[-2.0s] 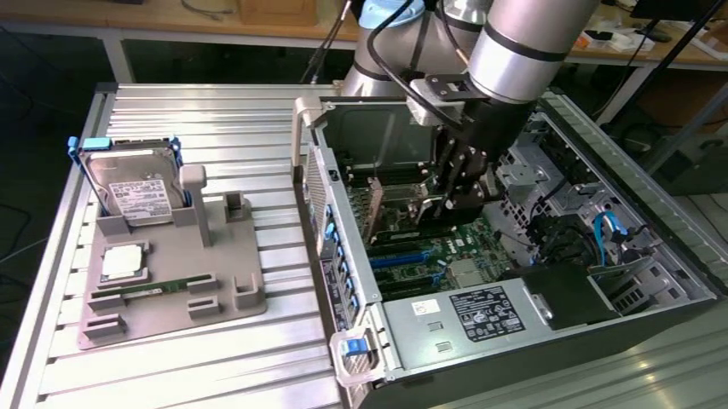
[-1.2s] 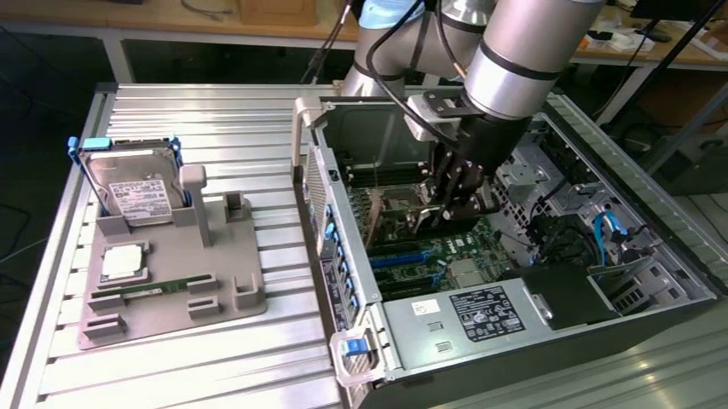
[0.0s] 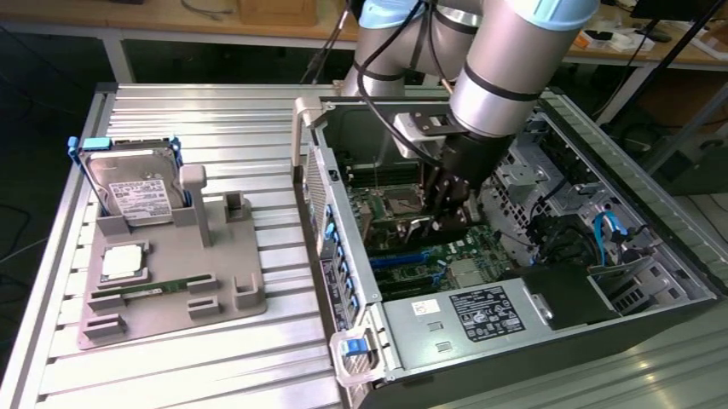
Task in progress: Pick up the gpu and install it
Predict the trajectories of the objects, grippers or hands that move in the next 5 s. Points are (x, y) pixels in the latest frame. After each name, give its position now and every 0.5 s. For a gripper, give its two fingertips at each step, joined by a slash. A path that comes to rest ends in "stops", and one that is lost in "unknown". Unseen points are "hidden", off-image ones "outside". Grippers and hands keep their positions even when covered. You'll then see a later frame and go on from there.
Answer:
robot gripper: (429, 229)/(425, 218) (426, 232)/(423, 220) (424, 234)/(421, 222) (421, 236)/(418, 224) (418, 237)/(415, 226) stops

